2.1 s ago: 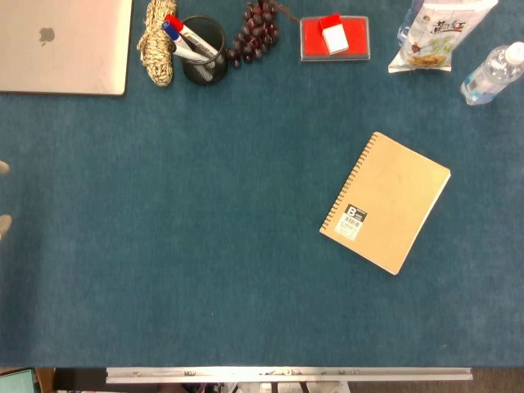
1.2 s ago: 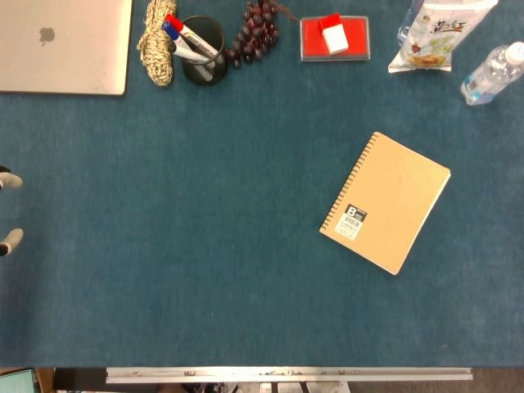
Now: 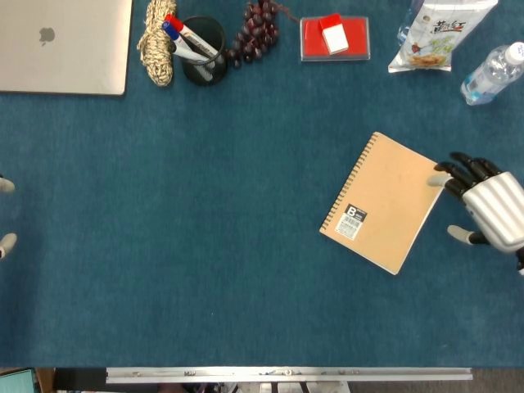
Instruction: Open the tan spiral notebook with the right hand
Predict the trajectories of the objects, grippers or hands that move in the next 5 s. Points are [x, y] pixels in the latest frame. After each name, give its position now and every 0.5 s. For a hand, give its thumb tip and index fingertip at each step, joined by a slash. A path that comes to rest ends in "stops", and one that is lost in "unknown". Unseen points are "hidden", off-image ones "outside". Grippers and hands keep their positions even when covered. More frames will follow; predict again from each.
tan spiral notebook: [386, 202] [386, 202] [386, 202] [386, 202] [386, 202] [386, 202] [375, 195] [368, 188] [361, 181] [355, 176] [354, 176]
left robot hand: [13, 237]/[12, 188] [11, 240]/[9, 192] [9, 241]/[6, 193] [8, 242]/[5, 194] [7, 244]/[3, 196] [6, 246]/[2, 198] stops
right robot hand: [449, 229]/[429, 182] [443, 230]/[418, 177] [438, 233]/[412, 183] [433, 233]/[407, 182] [424, 231]/[399, 181] [422, 229]/[397, 178] [412, 219]/[390, 166] [406, 207]/[386, 153] [396, 192]/[379, 140] [382, 175]/[368, 125] [362, 153]/[347, 101]

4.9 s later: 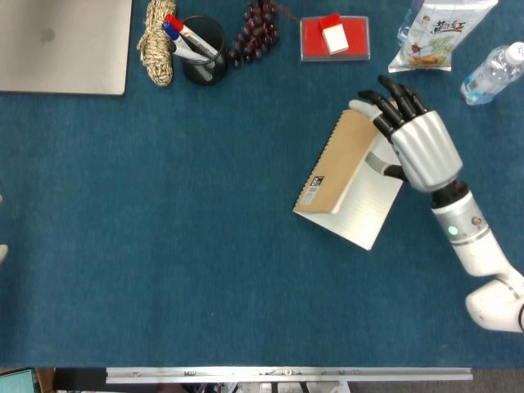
tan spiral notebook: [355, 176] [353, 174] [330, 161] [319, 160] stops
right robot hand: [366, 156]/[350, 104] [339, 134]/[327, 83] [305, 120]/[290, 69] [280, 120]/[260, 70] [278, 133]/[255, 87] [277, 133]/[254, 86] [277, 132]/[254, 86] [300, 116]/[279, 67] [319, 104]/[302, 54] [323, 99]/[309, 49] [317, 102]/[304, 52]

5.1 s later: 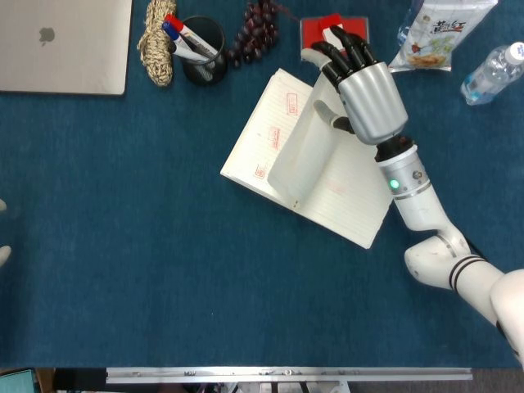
left robot hand: [8, 249]/[4, 207] [9, 250]/[6, 209] [10, 251]/[7, 210] [10, 253]/[7, 212] [9, 253]/[6, 213] [8, 252]/[5, 211] [8, 251]/[3, 211] [7, 251]/[3, 210] [7, 239]/[4, 197] [9, 213]/[4, 171] [15, 211]/[11, 170]
right robot hand: [316, 103]/[303, 53] [324, 106]/[312, 47] [332, 94]/[318, 41] [338, 82]/[316, 45] [335, 113]/[320, 59] [343, 140]/[325, 85] [353, 167]/[330, 116] [356, 170]/[333, 120] [396, 157]/[376, 102] [508, 178]/[504, 114] outside

